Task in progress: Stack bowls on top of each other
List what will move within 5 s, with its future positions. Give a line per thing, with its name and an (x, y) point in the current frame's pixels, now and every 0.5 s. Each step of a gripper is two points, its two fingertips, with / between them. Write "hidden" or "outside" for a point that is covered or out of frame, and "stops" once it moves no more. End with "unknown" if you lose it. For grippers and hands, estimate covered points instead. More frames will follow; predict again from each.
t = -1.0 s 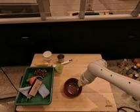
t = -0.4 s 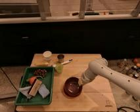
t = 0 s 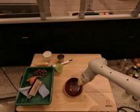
robot's right gripper: (86, 85)/(74, 88) (85, 83)/(73, 87) (86, 80)/(74, 84) (87, 75)/(74, 78) stops

